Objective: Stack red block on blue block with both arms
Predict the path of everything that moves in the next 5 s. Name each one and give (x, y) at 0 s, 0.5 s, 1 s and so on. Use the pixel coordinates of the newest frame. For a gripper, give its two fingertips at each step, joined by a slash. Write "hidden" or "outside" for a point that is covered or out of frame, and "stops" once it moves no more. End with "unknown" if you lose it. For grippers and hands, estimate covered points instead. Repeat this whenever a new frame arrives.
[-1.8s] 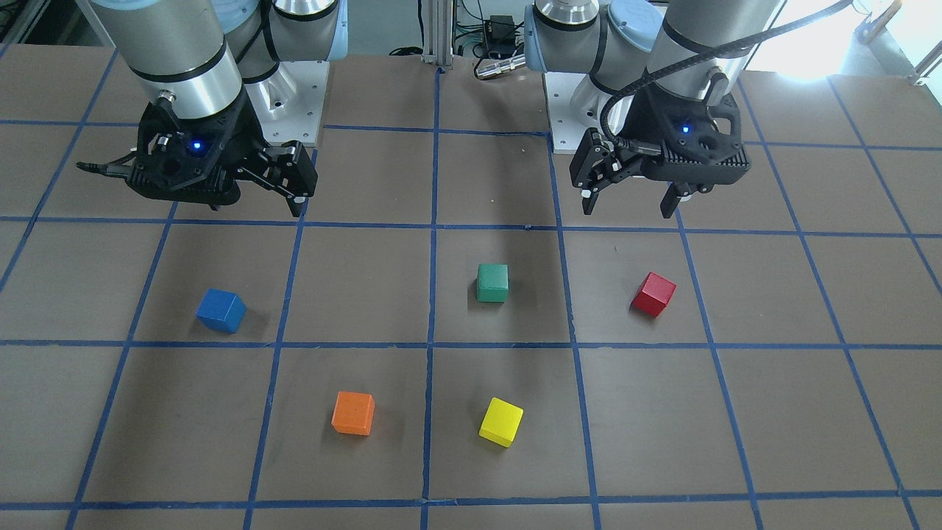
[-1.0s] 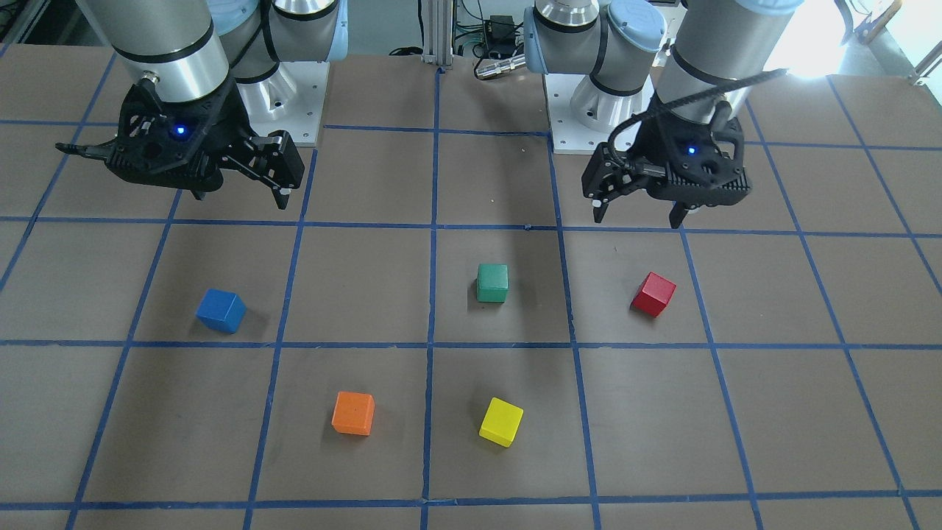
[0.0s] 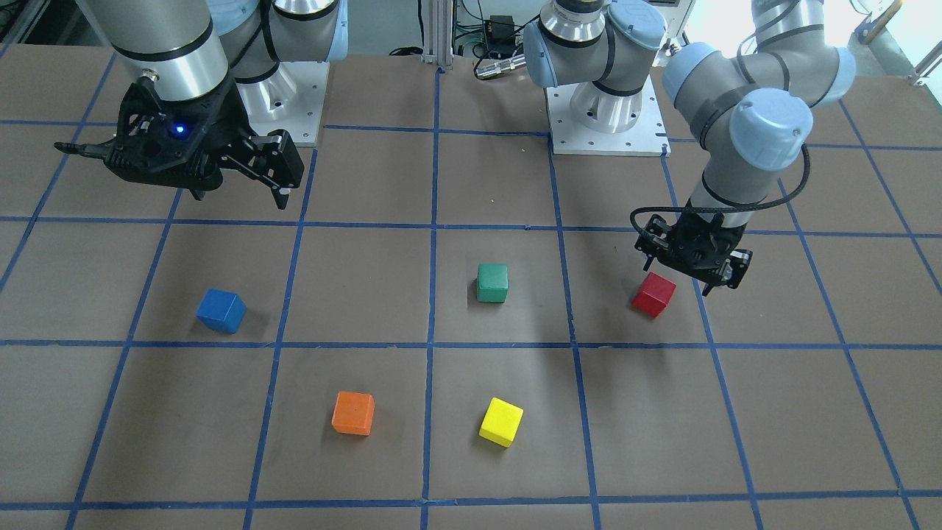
red block: (653, 294) (653, 294) (653, 294) (618, 301) (573, 309) (528, 317) (490, 317) (452, 317) (414, 317) stops
robot's left gripper: (705, 289)/(651, 267) (690, 302)/(641, 279) (680, 306)/(637, 283) (676, 305)/(647, 293) (672, 314)/(638, 307) (552, 318)/(517, 313) (458, 321)/(425, 316) (433, 322)/(401, 319) (444, 321)/(390, 317) (517, 315)/(456, 312) (634, 279)/(566, 271)
robot's right gripper: (283, 203)/(207, 195) (283, 204)/(208, 195) (284, 203)/(209, 195) (284, 203)/(209, 195) (284, 203)/(209, 195) (282, 202)/(207, 194) (274, 198)/(198, 188) (274, 197)/(198, 187) (276, 198)/(200, 188) (301, 210)/(232, 200) (384, 254)/(323, 245)

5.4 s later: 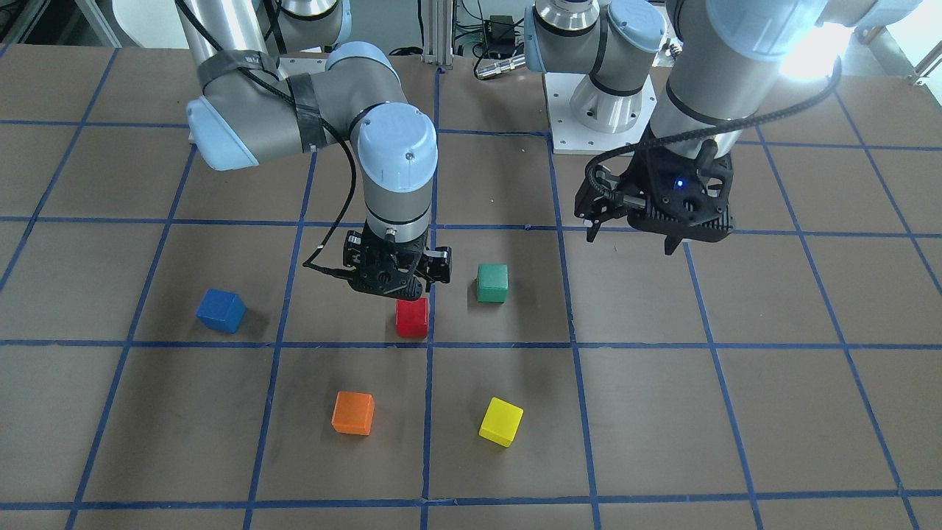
red block: (412, 317) (412, 317) (412, 317) (396, 315) (369, 313) (294, 307) (220, 301) (193, 300) (196, 301) stops
robot's right gripper: (426, 285)/(370, 276) (437, 311)/(384, 302) (437, 318)/(387, 309) (424, 314)/(394, 311) (380, 314)/(347, 312) (276, 309)/(241, 309) (216, 299)/(182, 293) (218, 296)/(186, 289) (220, 297)/(188, 289) (223, 301)/(191, 294) (226, 303)/(195, 296)

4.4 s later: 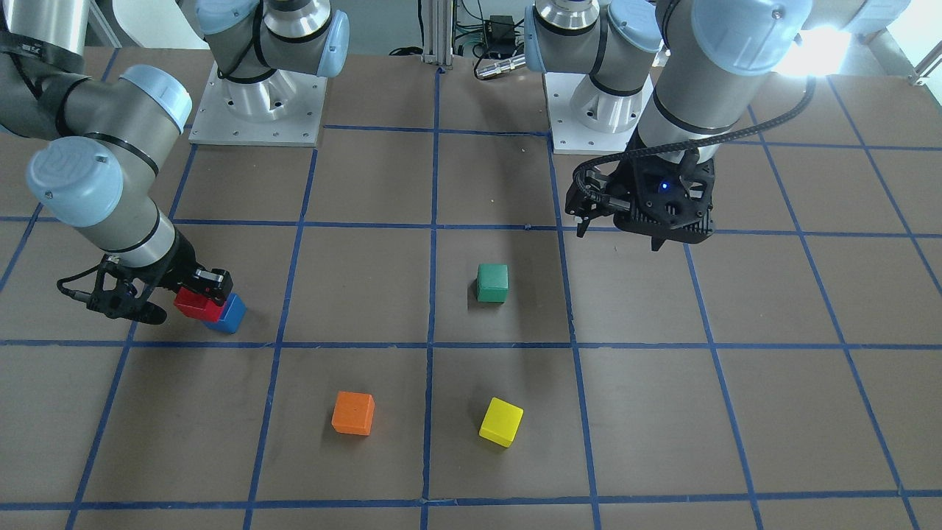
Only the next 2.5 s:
robot's right gripper: (222, 300)/(190, 293) (226, 303)/(195, 296) (232, 303)/(184, 292) (221, 290)/(165, 278) (236, 242)/(167, 234) (255, 217)/(179, 211)

